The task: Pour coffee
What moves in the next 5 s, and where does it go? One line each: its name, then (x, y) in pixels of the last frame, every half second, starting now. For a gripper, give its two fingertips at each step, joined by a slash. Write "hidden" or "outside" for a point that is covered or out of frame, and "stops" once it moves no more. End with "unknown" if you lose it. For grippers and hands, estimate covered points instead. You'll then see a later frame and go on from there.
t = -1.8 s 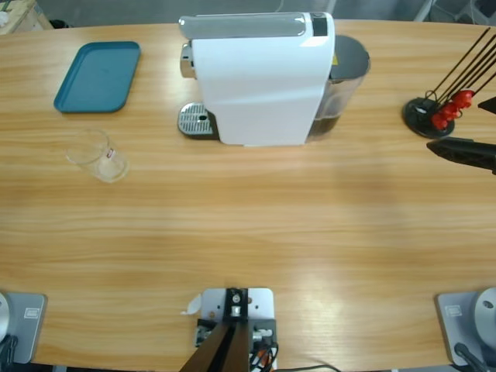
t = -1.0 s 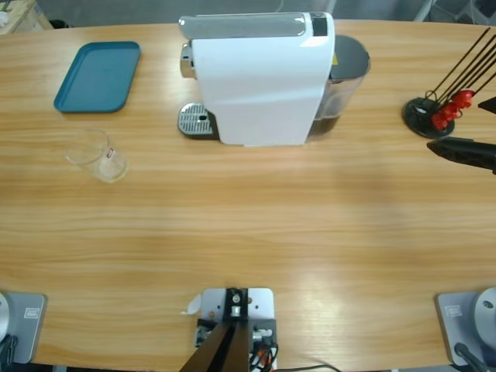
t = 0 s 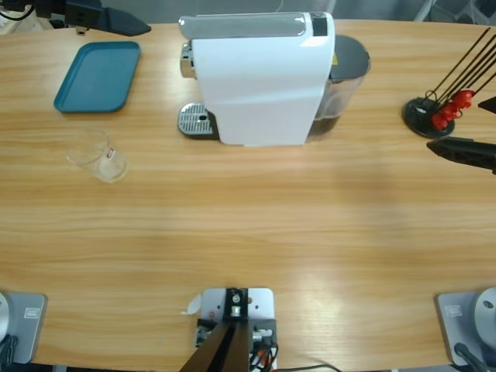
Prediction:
silver coffee machine lid: (243, 26) (243, 26) (243, 26) (243, 26) (243, 26) (243, 26) (243, 26) (243, 24) (300, 11) stops
robot's left gripper: (131, 21)/outside (158, 17)/(168, 0) (173, 30)/(183, 4) (168, 10)/(169, 9) (166, 11)/(166, 11) (166, 7)/(166, 7) (165, 4)/(165, 4) outside outside outside outside/(34, 82)
robot's right gripper: (451, 146)/outside (455, 144)/outside (457, 143)/outside (457, 143)/outside (458, 143)/outside (458, 143)/outside (458, 143)/outside (458, 143)/outside (453, 144)/outside outside outside

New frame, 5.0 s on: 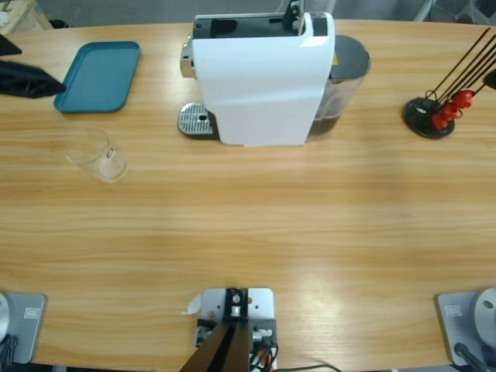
red coffee capsule: (463, 98) (463, 98) (463, 98) (463, 98) (463, 98) (467, 92) (480, 72) hidden hidden hidden hidden
robot's left gripper: outside/(34, 82) outside outside outside outside outside/(0, 95) outside/(10, 103) outside/(13, 102) outside/(20, 117) outside outside
robot's right gripper: outside (470, 98)/outside (461, 108)/(489, 111) (467, 107)/(481, 109) (473, 107)/(474, 107) (477, 105)/(478, 105) (494, 79)/outside outside outside outside outside

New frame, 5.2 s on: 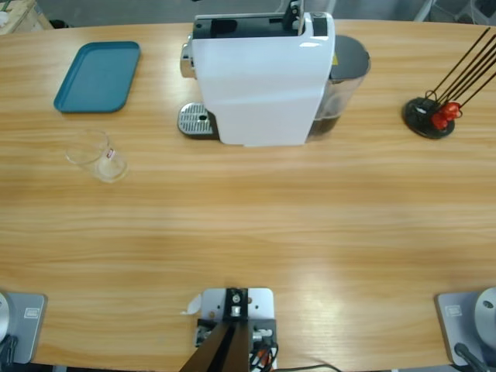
robot's right gripper: outside outside (238, 1)/outside (233, 15)/(238, 4) (227, 35)/outside outside outside outside outside outside outside

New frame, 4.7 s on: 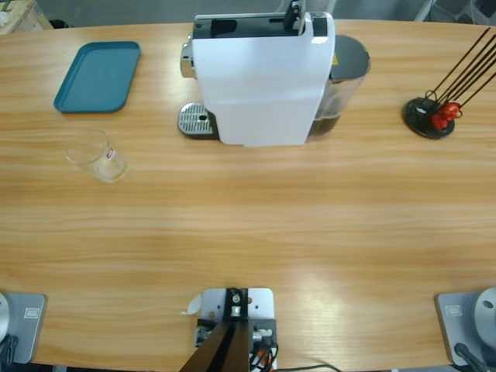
silver coffee machine lid: (300, 11) (295, 11) (290, 11) (284, 11) (271, 10) (250, 13) (241, 16) (240, 17) (241, 18) (241, 21) (242, 24)
robot's right gripper: outside outside outside outside outside outside (206, 2)/(206, 2) (215, 2)/(215, 2) (213, 8)/(213, 8) (211, 24)/(211, 24) (201, 20)/(267, 0)

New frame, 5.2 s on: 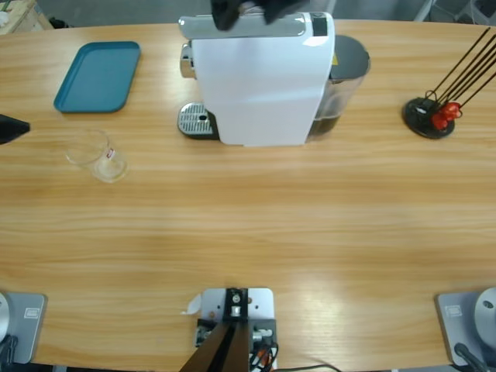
clear glass cup: (97, 156) (97, 156) (97, 156) (97, 156) (97, 156) (95, 155) (95, 154) (107, 143) (109, 142) (111, 141) (113, 143)
robot's left gripper: outside outside outside outside/(32, 145) (42, 142)/(77, 164) (49, 141)/(88, 165) (54, 142)/(92, 165) (77, 153)/(82, 156) (68, 145)/(105, 167) (72, 125)/(110, 146) (82, 127)/(120, 148)
robot's right gripper: (216, 22)/outside (365, 149)/(415, 89) (423, 194)/(461, 136) (419, 183)/(459, 128) (413, 166)/(453, 116) (406, 153)/(448, 108) (405, 152)/(447, 108) (405, 152)/(447, 108) (405, 152)/(447, 108) (405, 154)/(447, 109) (403, 156)/(443, 111)

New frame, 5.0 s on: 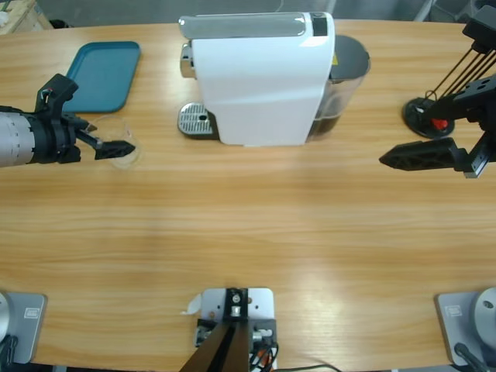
clear glass cup: (113, 143) (114, 143) (121, 142) (141, 111) (160, 99) (176, 103) (187, 104) stops
robot's left gripper: (83, 127)/(120, 148) (96, 127)/(115, 138) (96, 127)/(116, 138) (117, 79)/(135, 96) (148, 86)/(163, 103) (163, 83)/(177, 101) (172, 72)/(198, 103) (170, 73)/(199, 102) (159, 54)/(190, 85) (91, 94)/(123, 128) (34, 132)/(65, 162)
robot's right gripper: (403, 156)/(443, 111) (401, 158)/(441, 114) (401, 157)/(441, 113) (398, 154)/(438, 111) (391, 153)/(432, 114) (386, 154)/(427, 115) (381, 154)/(422, 116) (379, 157)/(419, 119) (376, 162)/(412, 123) (401, 90)/(411, 81) outside

